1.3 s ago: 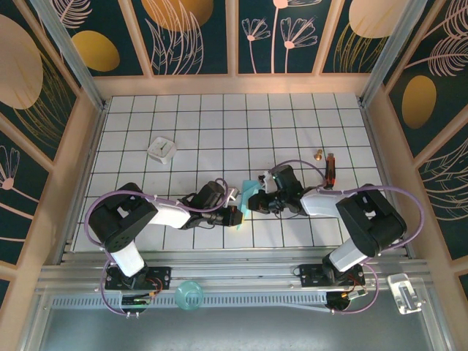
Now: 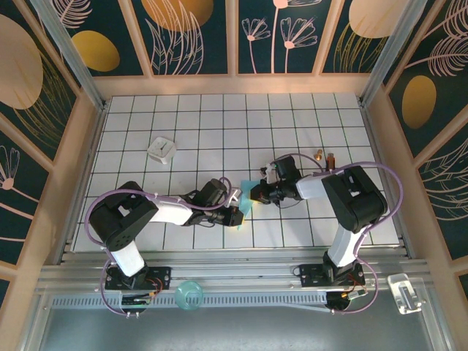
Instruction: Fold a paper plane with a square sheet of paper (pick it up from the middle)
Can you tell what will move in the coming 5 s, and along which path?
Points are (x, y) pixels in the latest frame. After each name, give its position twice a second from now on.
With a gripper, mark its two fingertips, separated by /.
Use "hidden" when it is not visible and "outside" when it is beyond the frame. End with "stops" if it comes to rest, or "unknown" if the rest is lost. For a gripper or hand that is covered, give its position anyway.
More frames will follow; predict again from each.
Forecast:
blue paper plane: (249, 197) (248, 197) (248, 196) (248, 197) (247, 198) (247, 198) (242, 200) (241, 201) (240, 202) (239, 203) (243, 200)
robot's left gripper: (242, 221)/(242, 221) (241, 221)/(242, 222) (242, 221)/(242, 221) (242, 220)/(243, 221) (244, 215)/(246, 215) (251, 210)/(251, 210) (244, 213)/(245, 213) (222, 191)/(227, 190) (209, 197)/(215, 195) (208, 198)/(215, 196) (211, 199)/(219, 196)
robot's right gripper: (250, 198)/(250, 198) (256, 189)/(256, 189) (268, 175)/(268, 175) (249, 194)/(249, 194) (249, 197)/(249, 197) (249, 197)/(249, 197) (250, 197)/(250, 197) (246, 190)/(252, 191) (230, 198)/(247, 199) (239, 200)/(251, 201) (253, 196)/(253, 196)

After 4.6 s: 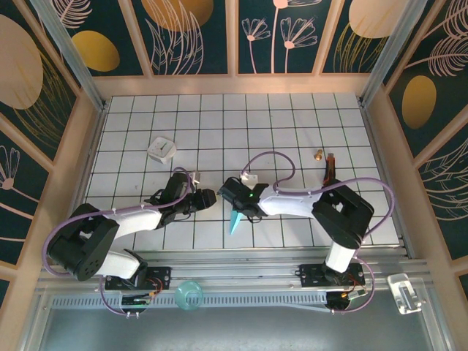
blue paper plane: (240, 203) (244, 200) (245, 199) (248, 200) (249, 201) (249, 200) (246, 197) stops
robot's left gripper: (208, 198)/(215, 196) (211, 200)/(219, 196) (214, 197)/(221, 193) (231, 200)/(237, 197) (239, 199)/(245, 195) (241, 196)/(241, 196) (233, 193)/(234, 193) (229, 193)/(235, 190) (199, 163)/(212, 159) (132, 159)/(158, 152) (120, 163)/(146, 157)
robot's right gripper: (241, 200)/(250, 200) (251, 192)/(251, 192) (253, 193)/(253, 193) (257, 196)/(257, 196) (257, 196)/(257, 196) (258, 195)/(258, 195) (257, 193)/(257, 193) (253, 188)/(257, 189) (273, 158)/(286, 162) (316, 159)/(340, 166) (324, 154)/(347, 161)

